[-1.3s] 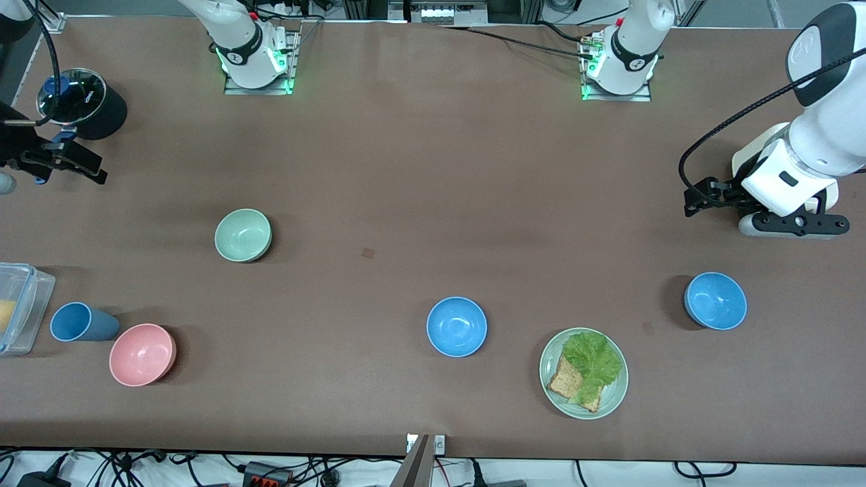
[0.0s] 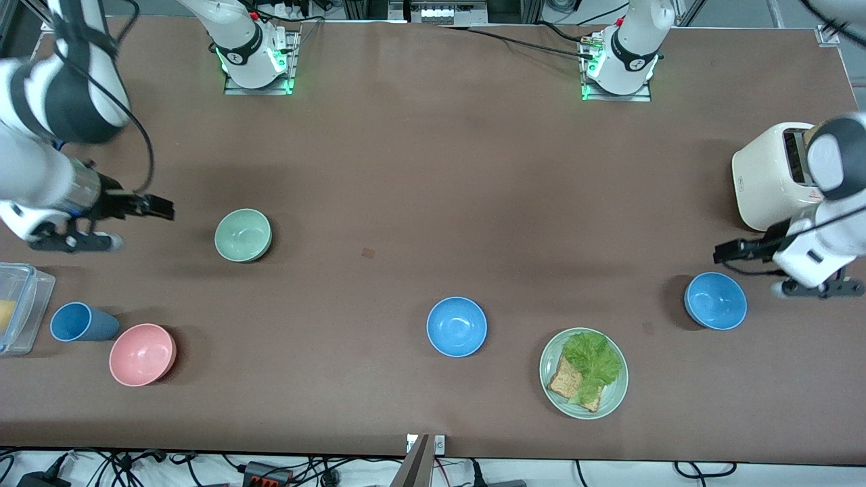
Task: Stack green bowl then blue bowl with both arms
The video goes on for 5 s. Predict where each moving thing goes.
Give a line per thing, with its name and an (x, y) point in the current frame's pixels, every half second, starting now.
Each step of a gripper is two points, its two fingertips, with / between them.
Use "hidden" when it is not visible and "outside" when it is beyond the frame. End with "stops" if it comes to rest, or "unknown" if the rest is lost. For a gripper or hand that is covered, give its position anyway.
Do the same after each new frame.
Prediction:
green bowl: (244, 235) (244, 235) (244, 235) (246, 235) (279, 243) (331, 235) (386, 223) (434, 212) stops
blue bowl: (714, 300) (714, 300) (714, 300) (714, 300) (714, 300) (699, 276) (679, 244) (650, 214) (551, 209) (491, 204) (464, 205)
robot's left gripper: (716, 258)/(760, 258) (713, 297)/(755, 301) (731, 295)/(771, 303) (719, 299)/(755, 310) (727, 304)/(746, 312) (732, 306)/(733, 307) (721, 278)/(722, 279) (678, 223)/(680, 224) (576, 211)/(578, 211) (520, 206)/(522, 206) (477, 200)/(479, 200)
robot's right gripper: (124, 214)/(168, 215) (178, 241)/(215, 241) (192, 240)/(226, 241) (214, 240)/(225, 240) (242, 246)/(244, 246) (337, 237)/(339, 237) (401, 216)/(402, 216) (405, 211)/(414, 211) (344, 226)/(383, 231) (229, 251)/(270, 260) (138, 241)/(184, 248)

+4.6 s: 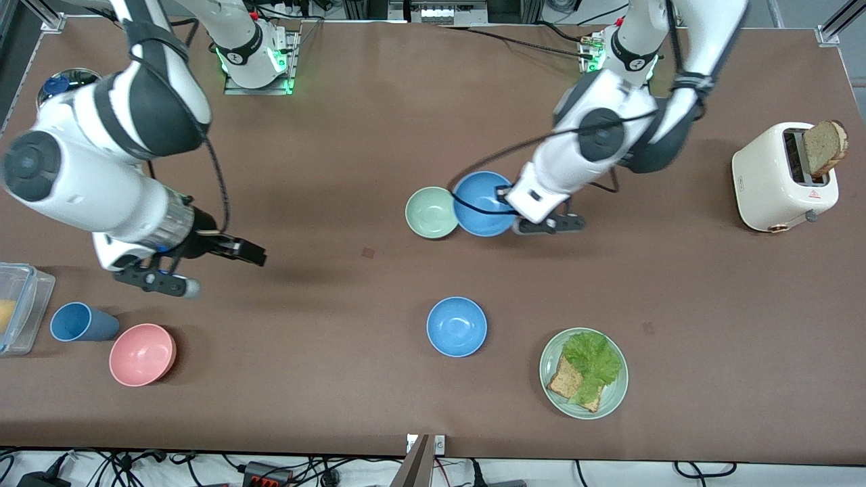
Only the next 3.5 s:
blue bowl: (484, 203) (462, 205) (439, 207) stops
robot's left gripper: (512, 203)/(514, 203) (475, 201)/(477, 201) (459, 204)/(461, 204) (454, 209)/(467, 208) (471, 226)/(495, 223) (545, 252)/(587, 256) (613, 266)/(656, 275) (697, 259)/(744, 265)
robot's right gripper: (220, 251)/(261, 261) (121, 240)/(167, 246) (35, 222)/(87, 224) (40, 204)/(92, 206) (49, 189)/(100, 191) stops

